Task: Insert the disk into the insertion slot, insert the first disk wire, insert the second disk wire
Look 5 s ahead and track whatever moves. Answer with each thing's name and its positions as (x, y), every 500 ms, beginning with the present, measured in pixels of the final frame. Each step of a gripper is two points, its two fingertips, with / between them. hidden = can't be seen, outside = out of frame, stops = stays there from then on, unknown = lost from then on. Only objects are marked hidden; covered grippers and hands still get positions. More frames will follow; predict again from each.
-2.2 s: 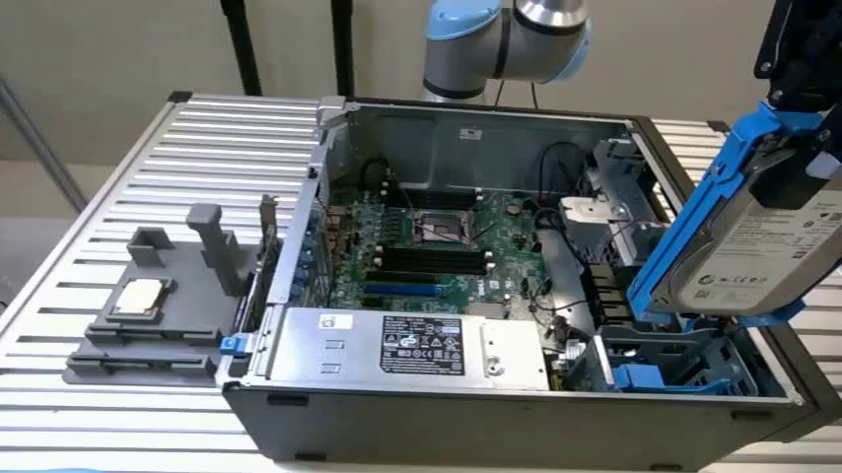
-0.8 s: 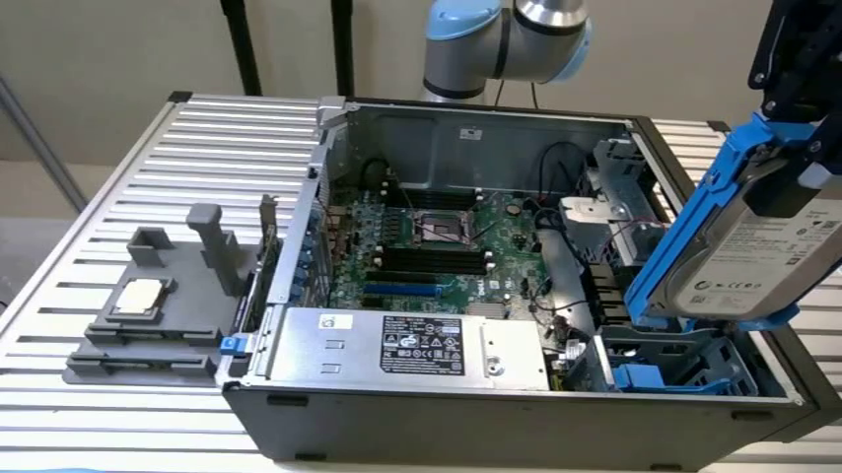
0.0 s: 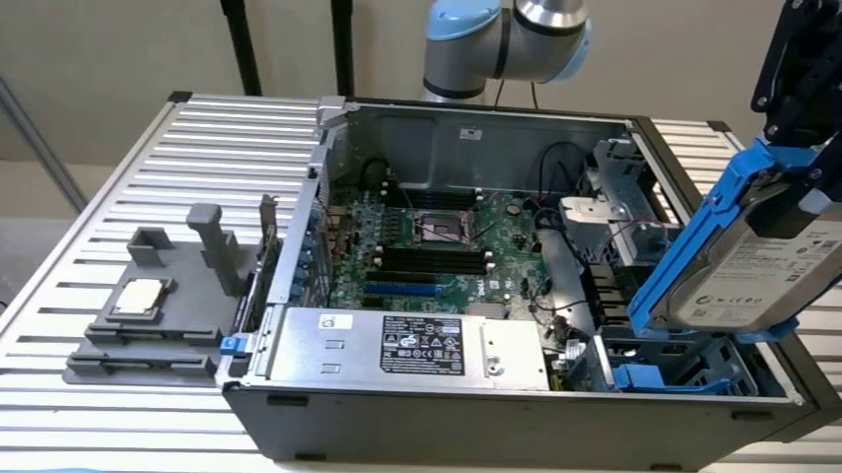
hard disk in blue caddy: (755, 248) (755, 249) (754, 258) (751, 270) (746, 278) (740, 284) (734, 288) (731, 291) (728, 293) stops
gripper: (749, 198)/(771, 226) (749, 199)/(771, 227) (749, 208)/(771, 237) (749, 224)/(770, 254) (743, 233)/(762, 263) (736, 242)/(754, 273) (728, 247)/(744, 277) (722, 252)/(737, 282) (721, 255)/(736, 286) stops

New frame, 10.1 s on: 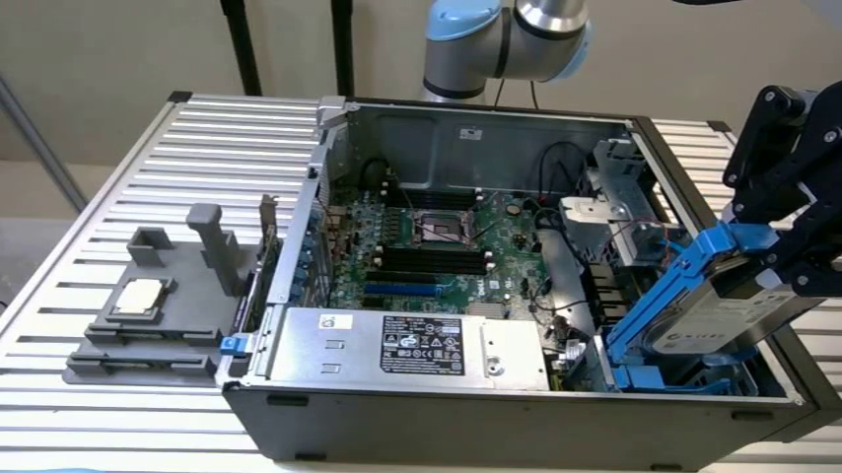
hard disk in blue caddy: (725, 294) (727, 291) (726, 286) (724, 277) (728, 288) (728, 294) (725, 298) (725, 298) (725, 298) (724, 291) (718, 275)
gripper: (714, 258)/(730, 287) (717, 254)/(733, 284) (718, 246)/(735, 276) (715, 239)/(732, 268) (720, 249)/(737, 279) (719, 257)/(736, 288) (715, 261)/(731, 291) (713, 266)/(729, 297) (712, 265)/(728, 296) (717, 253)/(733, 284) (709, 235)/(725, 264)

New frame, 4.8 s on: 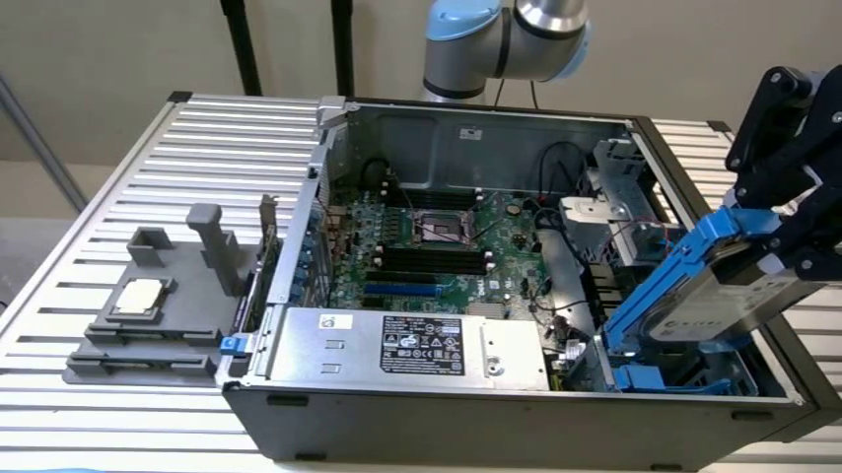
hard disk in blue caddy: (722, 281) (718, 271) (717, 265) (720, 275) (723, 284) (726, 293) stops
gripper: (714, 242)/(730, 272) (706, 228)/(721, 256) (709, 228)/(724, 257) (718, 243)/(734, 273) (719, 256)/(736, 287) stops

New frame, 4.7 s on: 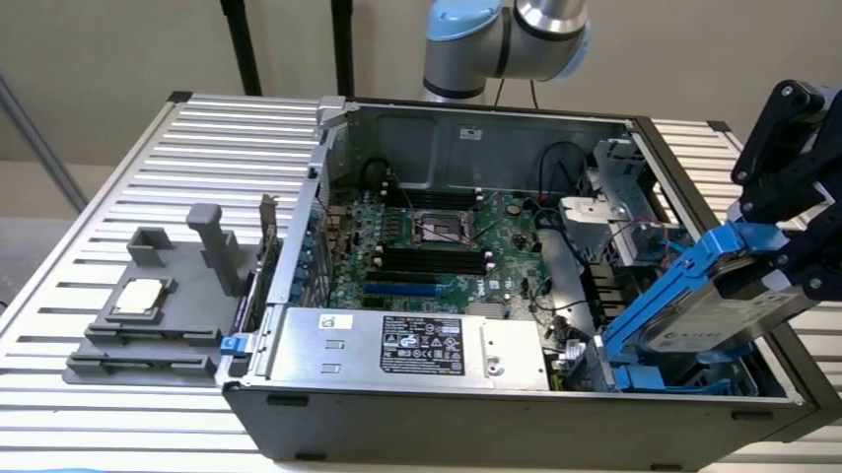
hard disk in blue caddy: (726, 294) (728, 296) (729, 298) (730, 300) (732, 298) (733, 296) (735, 294) (736, 289) (731, 276) (723, 257) (728, 234)
gripper: (717, 256)/(733, 287) (720, 259)/(736, 290) (720, 261)/(736, 292) (719, 263)/(735, 294) (716, 266)/(732, 296) (716, 265)/(732, 296) (724, 257)/(741, 288) (728, 251)/(745, 282) (720, 239)/(737, 269) (707, 220)/(722, 248) (715, 195)/(732, 222)

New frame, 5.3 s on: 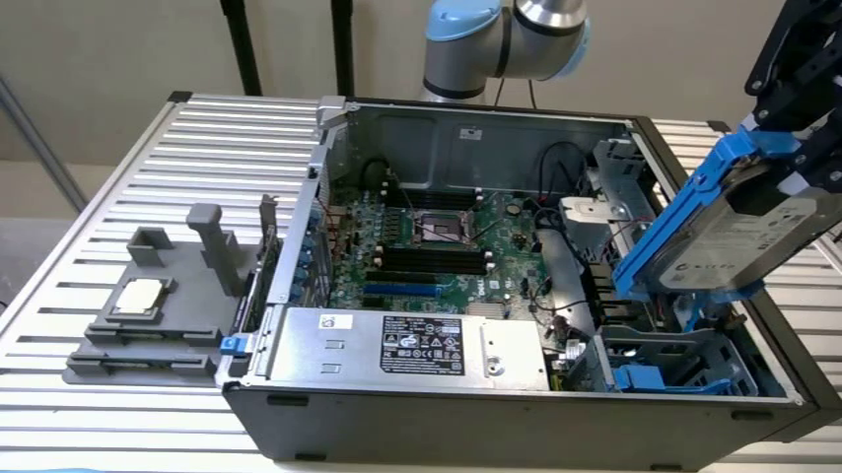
hard disk in blue caddy: (737, 218) (743, 221) (753, 232) (761, 252) (763, 270) (755, 278) (747, 284) (741, 290) (733, 292) stops
gripper: (726, 179)/(744, 206) (735, 168)/(753, 196) (746, 185)/(766, 215) (763, 208)/(785, 241) (763, 226)/(785, 261) (751, 238)/(772, 272) (742, 248)/(761, 282) (730, 253)/(749, 286) (722, 254)/(739, 286) stops

